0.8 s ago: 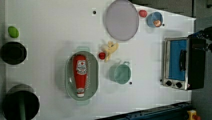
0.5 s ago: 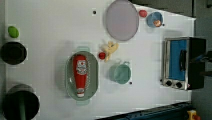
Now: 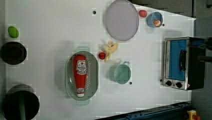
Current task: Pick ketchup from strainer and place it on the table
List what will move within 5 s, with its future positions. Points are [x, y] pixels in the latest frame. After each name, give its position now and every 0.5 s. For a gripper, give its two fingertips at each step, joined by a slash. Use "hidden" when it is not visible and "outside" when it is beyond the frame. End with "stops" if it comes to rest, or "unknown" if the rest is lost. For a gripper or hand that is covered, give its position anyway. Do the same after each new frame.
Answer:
red ketchup bottle: [80, 74] [80, 74] [80, 74] [80, 74] [79, 75] [79, 75] [88, 72] [100, 68] [122, 58] [154, 41] [159, 48]
robot gripper: [189, 44]/[198, 59] [151, 55]/[161, 65] [114, 66]/[124, 71] [76, 77]/[87, 77] [74, 76]/[84, 76] [73, 75]/[83, 75] [81, 71]/[92, 72] [92, 66]/[105, 69] [114, 56]/[127, 59] [147, 38]/[159, 42] [152, 45]/[164, 48]

